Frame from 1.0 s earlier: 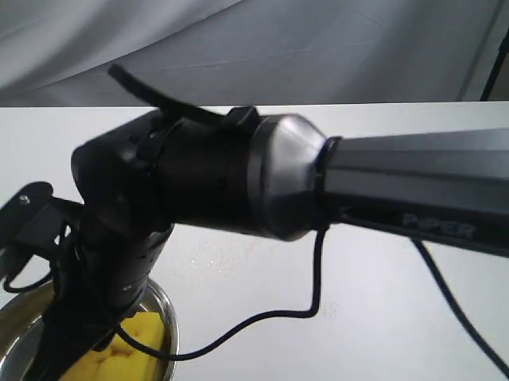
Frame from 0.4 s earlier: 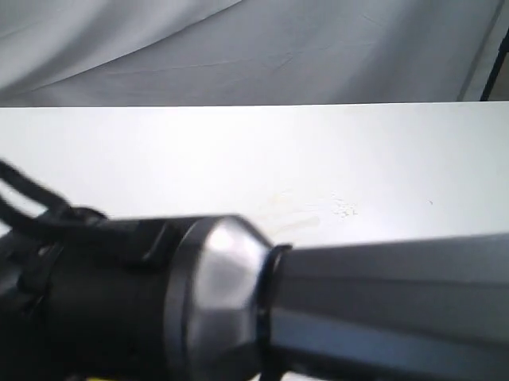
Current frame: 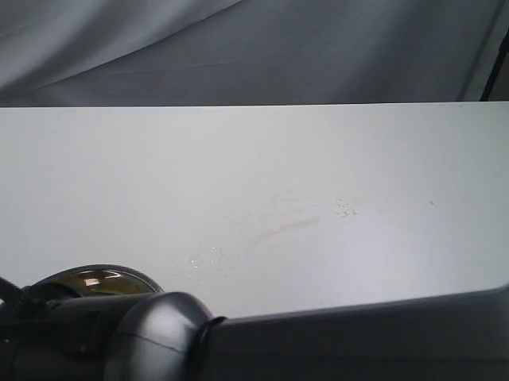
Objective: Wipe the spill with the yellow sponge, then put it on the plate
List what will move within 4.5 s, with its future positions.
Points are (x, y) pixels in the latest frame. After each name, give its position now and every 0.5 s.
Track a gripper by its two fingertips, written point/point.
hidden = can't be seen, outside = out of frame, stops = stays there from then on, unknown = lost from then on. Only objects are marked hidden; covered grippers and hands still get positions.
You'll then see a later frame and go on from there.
robot's right gripper: outside outside (472, 270)/(472, 270) outside outside outside outside outside stops

